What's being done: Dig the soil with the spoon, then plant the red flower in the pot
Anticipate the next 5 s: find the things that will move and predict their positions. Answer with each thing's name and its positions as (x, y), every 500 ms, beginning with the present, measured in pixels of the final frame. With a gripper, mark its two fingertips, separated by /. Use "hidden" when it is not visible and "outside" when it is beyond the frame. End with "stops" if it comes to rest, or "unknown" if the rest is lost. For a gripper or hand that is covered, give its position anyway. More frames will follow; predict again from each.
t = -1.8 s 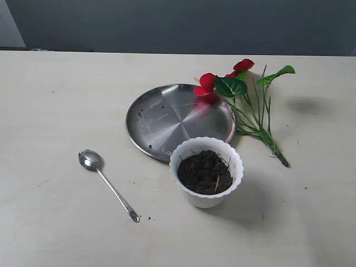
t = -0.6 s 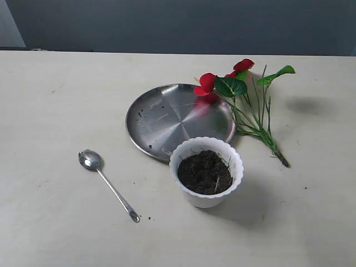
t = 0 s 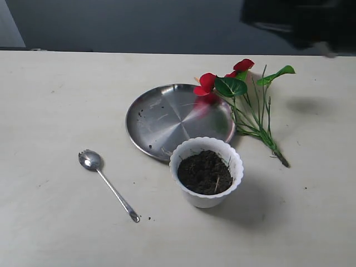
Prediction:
metal spoon: (107, 182) (107, 182) (106, 185) (104, 188) (94, 173) (75, 141) hidden hidden hidden hidden hidden
robot's right gripper: (236, 6)/(236, 6) (112, 110)/(112, 110) (109, 186)/(113, 182) (103, 209)/(121, 189) (114, 203)/(116, 200) (108, 140)/(110, 137) (238, 114)/(238, 110) (265, 160)/(264, 156) (260, 166)/(259, 162) (261, 171)/(261, 167) (264, 166)/(265, 162)

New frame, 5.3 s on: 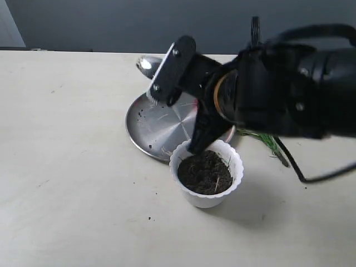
metal spoon: (179, 97) (169, 100) (166, 111) (165, 123) (176, 125) stops
red flower with green leaves: (247, 105) (247, 105) (247, 105) (247, 105) (247, 105) (247, 105) (247, 105) (247, 105) (251, 94) (251, 44) (242, 31)
robot's right gripper: (212, 103)/(214, 99) (181, 108)/(183, 106) (178, 127)/(179, 125) (172, 128)/(178, 122) (193, 106)/(205, 98) (276, 114)/(291, 110) (258, 108)/(286, 98) (251, 120)/(274, 110) (258, 115)/(260, 114) (265, 49)/(268, 49) (254, 78)/(256, 77)

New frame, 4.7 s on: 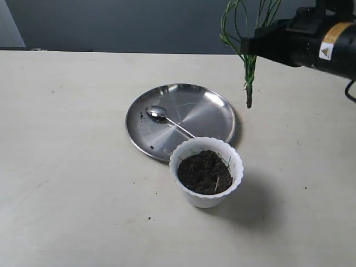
red flower with green leaves: (249, 17) (237, 41) (225, 65) (213, 89) (196, 89) (190, 89) (187, 93) (193, 97) (196, 99) stops
robot's right gripper: (258, 37)/(261, 36) (245, 92)/(247, 90) (226, 112)/(228, 111) (216, 132)/(218, 131) (208, 140)/(210, 138) (206, 142)/(208, 140) (207, 143)/(209, 141) (217, 171)/(225, 164) (235, 167)/(237, 165) (317, 123)/(317, 123) outside

